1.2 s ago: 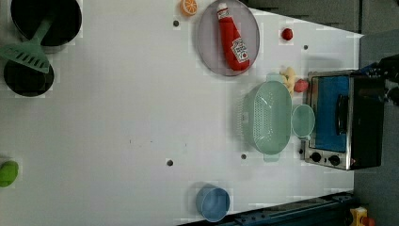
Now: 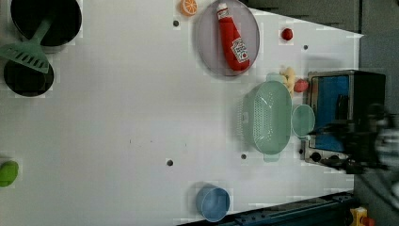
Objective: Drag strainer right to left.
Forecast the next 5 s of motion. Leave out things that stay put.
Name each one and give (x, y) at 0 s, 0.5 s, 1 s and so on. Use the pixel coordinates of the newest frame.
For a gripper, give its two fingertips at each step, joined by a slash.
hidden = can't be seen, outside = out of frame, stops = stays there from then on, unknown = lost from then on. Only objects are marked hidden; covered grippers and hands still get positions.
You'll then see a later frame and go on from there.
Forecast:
green oval strainer: (267, 117) (267, 117) (266, 117) (263, 116) (261, 115) (247, 118) (232, 120) (212, 122) (194, 122) (172, 122) (156, 128)
black two-finger gripper: (309, 134)/(318, 162) (279, 115)/(285, 142) (258, 103)/(262, 130) (252, 103)/(255, 131) (246, 102)/(247, 132) (231, 104)/(232, 136) (213, 106)/(215, 139) (188, 107)/(191, 138) (172, 105)/(176, 137) (147, 104)/(152, 138) (128, 109)/(133, 143)

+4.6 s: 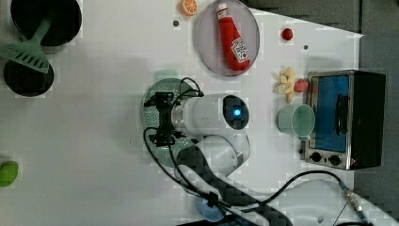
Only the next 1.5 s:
green oval strainer: (170, 122) (155, 128) stops
black two-finger gripper: (144, 104)/(149, 138) (127, 110)/(132, 144) (133, 117)/(140, 150) (137, 120)/(145, 154)

